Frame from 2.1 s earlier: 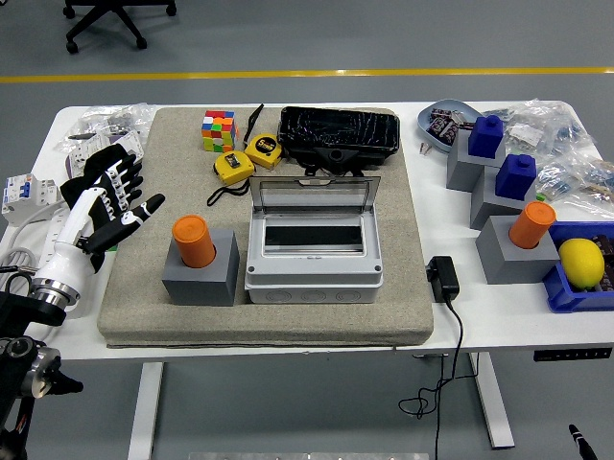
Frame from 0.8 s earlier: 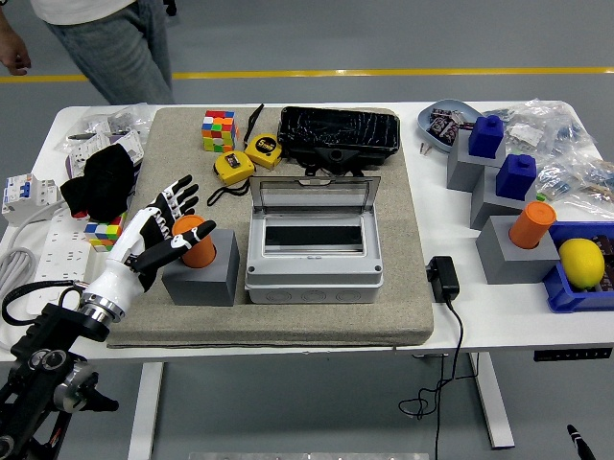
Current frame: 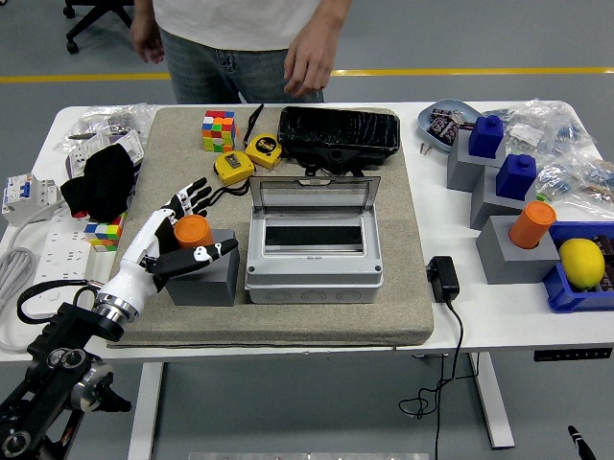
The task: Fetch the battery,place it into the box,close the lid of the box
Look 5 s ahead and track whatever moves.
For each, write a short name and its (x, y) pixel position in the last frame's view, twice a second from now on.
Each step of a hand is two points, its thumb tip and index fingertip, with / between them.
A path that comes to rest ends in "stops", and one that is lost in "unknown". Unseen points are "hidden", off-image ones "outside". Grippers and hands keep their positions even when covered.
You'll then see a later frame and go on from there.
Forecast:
orange cylindrical battery: (196, 241) (203, 238) (206, 240) (203, 240) (204, 240) (204, 240) (204, 240) (201, 239) (197, 238) (184, 221) (199, 197)
left robot hand: (236, 242)/(205, 179) (244, 235)/(222, 182) (249, 238)/(227, 184) (250, 240)/(231, 193) (251, 240)/(234, 211) (252, 241)/(232, 225) (252, 240)/(228, 229) (251, 238)/(224, 227) (249, 234)/(219, 223) (238, 214)/(207, 205) (262, 199)/(226, 182)
human hand on the left: (161, 53)/(156, 62) (210, 43)/(206, 53) (208, 53)/(211, 62) (206, 60)/(209, 70) stops
human hand on the right: (287, 77)/(287, 92) (305, 172)/(296, 198) stops

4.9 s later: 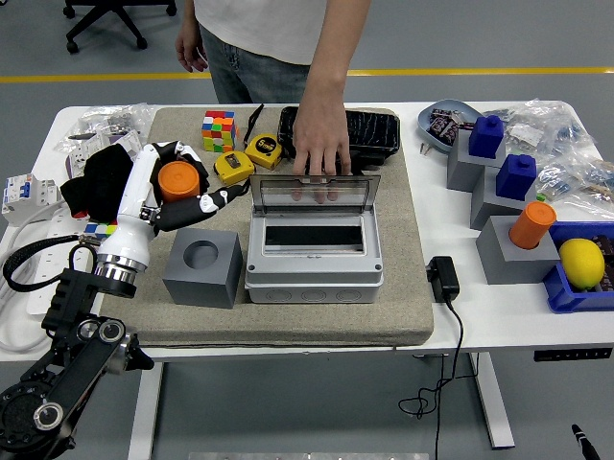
orange cylindrical battery: (182, 195) (266, 208) (318, 241) (331, 249) (329, 232) (319, 219) (315, 217) (314, 218) (314, 223) (315, 233) (302, 244)
left robot hand: (245, 189)/(207, 176) (334, 238)/(299, 204) (376, 279)/(354, 239) (385, 287)/(364, 248) (385, 267)/(360, 229) (376, 250)/(347, 215) (374, 248)/(344, 213) (373, 249)/(342, 214) (373, 251)/(345, 216) (372, 252)/(350, 219) (378, 251)/(358, 217)

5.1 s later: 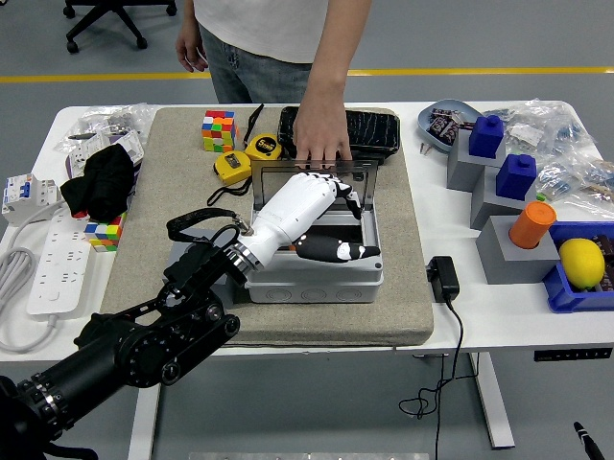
transparent box lid: (315, 186) (315, 188) (315, 188) (315, 188) (315, 188) (315, 188) (315, 193) (315, 193) (313, 207) (313, 224) (313, 236)
left robot hand: (380, 251)/(360, 217) (403, 249)/(392, 196) (413, 200)/(402, 135) (394, 138)/(375, 52) (357, 172)/(319, 104) (357, 190)/(321, 152) (361, 195)/(318, 176) (365, 200)/(327, 172) (370, 209)/(324, 187) (371, 226)/(323, 206) (362, 198)/(319, 182)
human hand on the left: (202, 60)/(205, 70) (202, 60)/(205, 70) (208, 58)/(211, 68) (224, 55)/(224, 64) (236, 49)/(239, 58) (253, 40)/(251, 49) (249, 44)/(248, 54) (247, 46)/(245, 56) (247, 47)/(245, 57) (234, 41)/(232, 50) (222, 35)/(219, 44)
human hand on the right: (304, 170)/(297, 196) (304, 170)/(297, 196) (304, 170)/(297, 197) (304, 172)/(296, 199) (305, 172)/(296, 198) (307, 171)/(298, 195) (312, 171)/(308, 195) (310, 171)/(309, 195) (308, 172)/(309, 197) (304, 172)/(304, 195) (291, 155)/(294, 173)

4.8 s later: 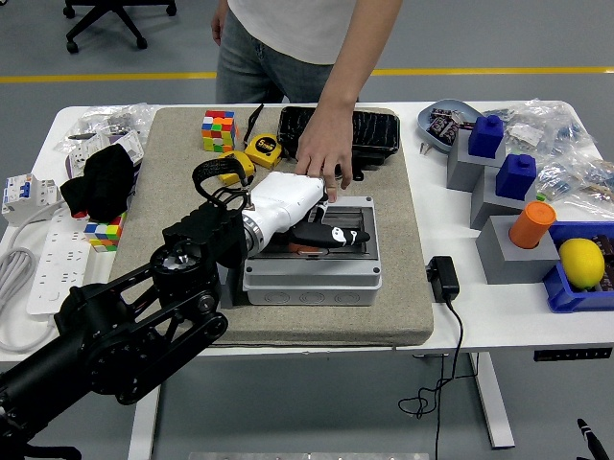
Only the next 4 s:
left robot hand: (369, 237)/(321, 217) (352, 139)/(316, 131) (223, 134)/(183, 77) (123, 133)/(131, 108) (69, 126)/(118, 122) (48, 108)/(112, 110) (63, 97)/(125, 102) (66, 90)/(126, 95) (83, 112)/(136, 119)
right robot hand: (579, 420)/(612, 458) (577, 422)/(612, 458) (582, 421)/(612, 458) (595, 426)/(612, 458) (601, 419)/(602, 454) (608, 411)/(601, 432) (612, 402)/(597, 410) (612, 395)/(605, 403) (612, 391)/(600, 426)
human hand on the right: (301, 172)/(299, 192) (275, 129)/(285, 145) (44, 63)/(38, 79) outside outside outside outside outside outside

